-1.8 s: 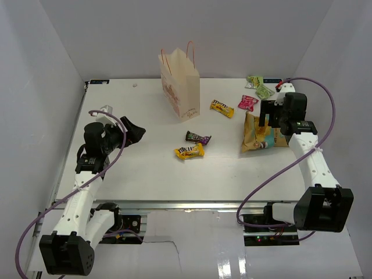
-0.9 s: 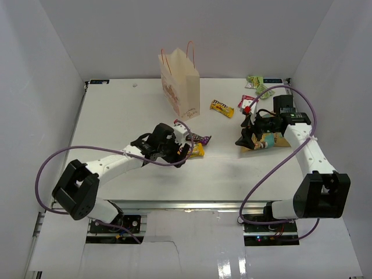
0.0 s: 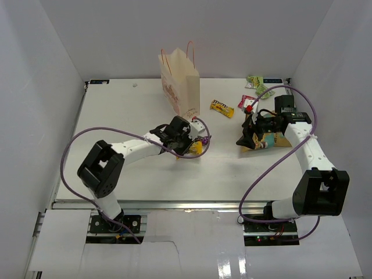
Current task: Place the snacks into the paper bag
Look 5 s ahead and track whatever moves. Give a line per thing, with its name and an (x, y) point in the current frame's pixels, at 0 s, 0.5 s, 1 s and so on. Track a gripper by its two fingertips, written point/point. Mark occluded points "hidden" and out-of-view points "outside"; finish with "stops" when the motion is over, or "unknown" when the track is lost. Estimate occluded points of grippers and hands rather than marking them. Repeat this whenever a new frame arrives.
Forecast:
yellow M&M's packet: (189, 150) (181, 60) (181, 51) hidden hidden hidden hidden hidden hidden hidden hidden
brown and purple M&M's packet: (198, 138) (198, 138) (198, 138) (198, 138) (198, 138) (198, 138) (196, 133) (187, 94) (176, 60) hidden hidden
robot's left gripper: (185, 148)/(187, 151) (177, 65)/(180, 66) (178, 56)/(181, 54) (174, 53)/(186, 48) (131, 87)/(150, 86) (124, 145)/(140, 140) (126, 146)/(142, 139) (127, 143)/(143, 137) (129, 143)/(145, 138) stops
robot's right gripper: (236, 143)/(241, 127) (235, 142)/(240, 126) (233, 142)/(239, 126) (218, 146)/(223, 129) (194, 137)/(204, 123) (195, 143)/(199, 132) (196, 141)/(196, 139) (182, 84)/(182, 84) (171, 56)/(173, 55) (165, 63)/(179, 50) (204, 86)/(216, 67)

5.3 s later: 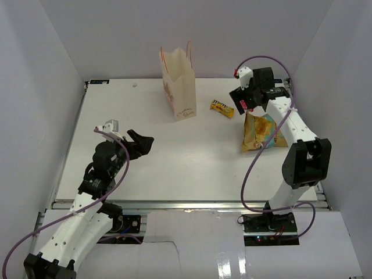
large tan and teal chip bag: (267, 131) (267, 131) (268, 131) (251, 112) (230, 77) (198, 50) (169, 40) (169, 42) (172, 40) (176, 40) (176, 53)
robot's left gripper: (137, 142)/(152, 138) (140, 145)/(154, 141) (141, 145)/(154, 141) (141, 145)/(154, 142) (149, 139)/(161, 138) (152, 133)/(164, 134) stops
robot's right gripper: (238, 108)/(254, 98) (243, 119)/(262, 113) (244, 123)/(254, 120) (242, 110)/(242, 110) (234, 58)/(234, 58) (195, 25)/(195, 25) (172, 20)/(172, 20) (170, 24)/(171, 23) (177, 18)/(177, 17) (180, 19)/(180, 19) (175, 37)/(175, 36)

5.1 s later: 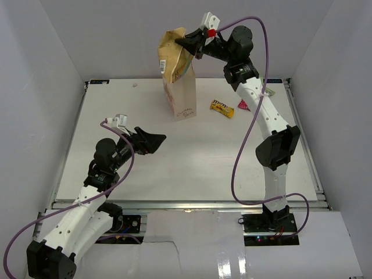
large tan and teal chip bag: (176, 55) (175, 58) (176, 63) (176, 71) stops
yellow M&M's packet: (222, 109) (222, 109) (222, 109) (222, 109) (222, 109) (222, 109) (223, 111) (220, 104) (197, 70) (167, 48) hidden
robot's left gripper: (153, 135)/(165, 135) (153, 135)/(165, 135) (153, 135)/(165, 135) (153, 135)/(165, 135) (153, 140)/(165, 139) (155, 144)/(167, 141) stops
robot's right gripper: (175, 39)/(175, 38) (174, 42)/(174, 42) (173, 43)/(178, 32) (173, 43)/(182, 28) (216, 97)/(227, 84) (215, 115)/(224, 103) (221, 110)/(223, 108) (221, 105)/(221, 105) (188, 65)/(188, 65) (170, 53)/(172, 51) (174, 54)/(185, 43)

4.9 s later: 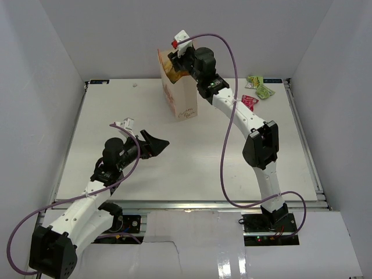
small pink snack packet: (248, 103) (248, 103) (248, 103) (247, 103) (245, 104) (227, 125) (215, 134) (208, 136) (181, 66) hidden hidden
robot's left gripper: (157, 144)/(168, 142) (159, 146)/(170, 144) (174, 148)/(186, 146) (181, 145)/(193, 143) (185, 140)/(197, 137) (196, 136)/(206, 130) (205, 137)/(211, 133) (207, 135)/(207, 135) (182, 72)/(182, 72) (172, 41)/(173, 41) (170, 49)/(171, 49)
robot's right gripper: (170, 55)/(180, 47) (239, 60)/(253, 53) (248, 103)/(261, 105) (246, 103)/(255, 105) (248, 104)/(249, 104) (235, 126)/(235, 126) (214, 136)/(214, 136) (212, 136)/(214, 132) (228, 119)/(235, 108) (228, 130)/(236, 121) (231, 131)/(239, 122)

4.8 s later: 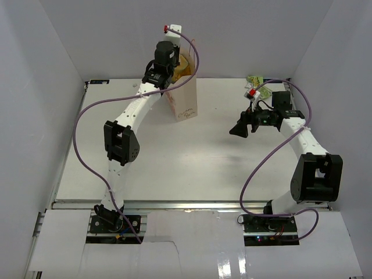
robot's left gripper: (171, 48)/(172, 48) (169, 56)/(170, 57) (160, 50)/(175, 55) (154, 33)/(172, 37) (170, 44)/(183, 48) (168, 51)/(177, 54) (169, 56)/(180, 59) (171, 57)/(172, 57) (167, 56)/(167, 56) (163, 54)/(163, 54) (158, 53)/(160, 54)
robot's right gripper: (229, 132)/(236, 123) (232, 130)/(239, 122) (233, 130)/(242, 121) (235, 119)/(246, 112) (235, 119)/(245, 113) (236, 121)/(247, 115) stops

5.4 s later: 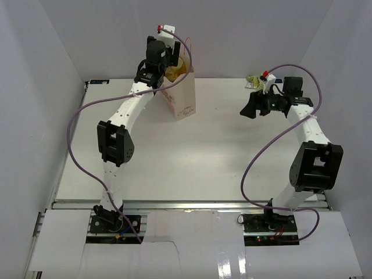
small green snack packet: hidden hidden (264, 92) (265, 92) (262, 96) (235, 92) (181, 52) hidden hidden hidden hidden
robot's left gripper: (156, 49)/(174, 52) (149, 60)/(170, 62) (149, 128)/(165, 126) (154, 127)/(169, 124) (158, 125)/(172, 122) (158, 128)/(171, 126) (155, 131)/(168, 131) (151, 134)/(164, 134) (151, 135)/(164, 134) (157, 138)/(170, 136) (161, 141)/(173, 137)
robot's right gripper: (240, 112)/(252, 108) (255, 94)/(271, 91) (259, 98)/(274, 91) (259, 96)/(269, 92) (262, 100)/(262, 100) (246, 99)/(246, 99) (175, 50)/(175, 50) (174, 65)/(178, 60) (187, 56)/(198, 47) (247, 74)/(262, 73) (248, 82)/(260, 84)

